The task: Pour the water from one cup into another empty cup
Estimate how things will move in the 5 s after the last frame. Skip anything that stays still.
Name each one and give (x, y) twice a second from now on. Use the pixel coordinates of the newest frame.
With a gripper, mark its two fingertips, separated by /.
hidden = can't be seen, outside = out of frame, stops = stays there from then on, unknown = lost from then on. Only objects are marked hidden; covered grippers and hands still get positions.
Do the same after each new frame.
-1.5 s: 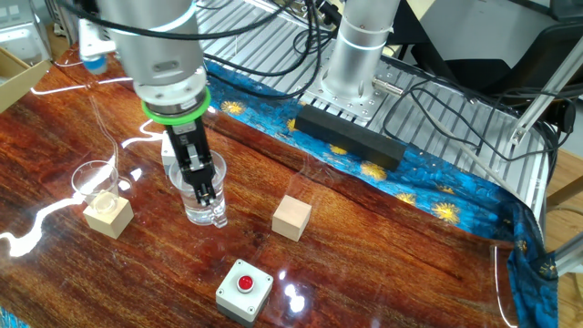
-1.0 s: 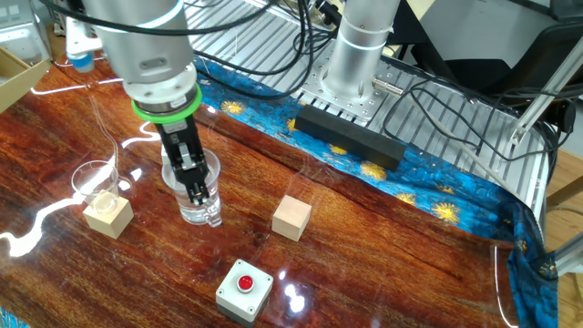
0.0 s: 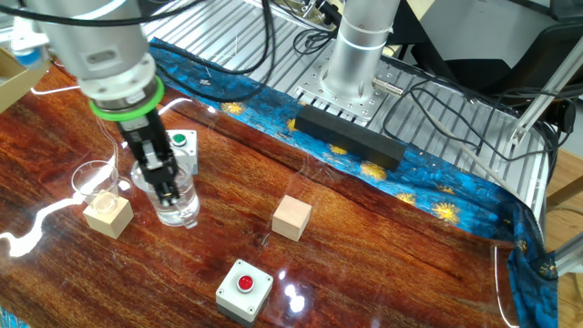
clear glass mug with handle: (169, 190) (160, 192) (151, 194) (149, 194) (151, 195) (151, 195) (151, 195) (152, 195) (148, 195) (142, 196) (138, 196)
gripper: (171, 202)/(161, 164) (160, 203)/(151, 165) (153, 204)/(147, 165) (153, 204)/(146, 166) (152, 206)/(147, 167) (152, 204)/(148, 165) (147, 205)/(150, 165) (147, 204)/(153, 165) (140, 206)/(153, 166) (134, 208)/(151, 168) (127, 210)/(146, 170)

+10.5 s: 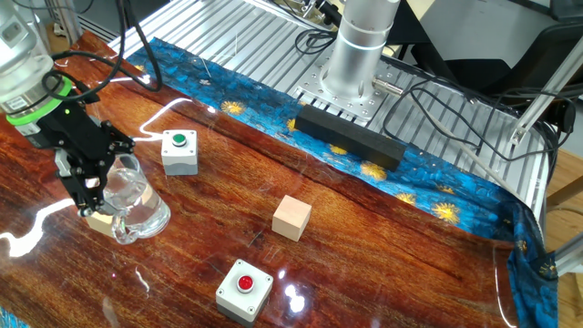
clear glass mug with handle: (128, 200) (128, 200) (128, 200) (131, 189) (134, 179) (134, 176) stops
gripper: (116, 214)/(137, 174) (115, 215)/(137, 174) (115, 213)/(138, 172) (114, 200)/(138, 161) (119, 192)/(143, 155) (119, 186)/(143, 150) stops

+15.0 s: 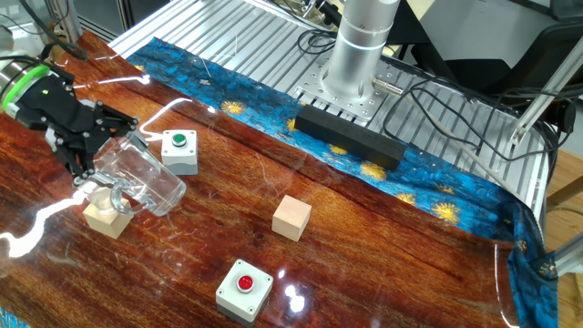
clear glass mug with handle: (136, 174) (136, 174) (129, 171) (124, 169) (118, 160) (153, 183) (163, 183) (154, 167) (178, 181) (173, 181) (169, 179)
gripper: (121, 189)/(150, 153) (121, 189)/(151, 153) (115, 186)/(145, 150) (107, 180)/(135, 145) (106, 172)/(133, 138) (153, 195)/(172, 162) (158, 200)/(172, 167) (139, 160)/(152, 129) (185, 191)/(191, 159) (169, 187)/(173, 154) (178, 183)/(180, 152)

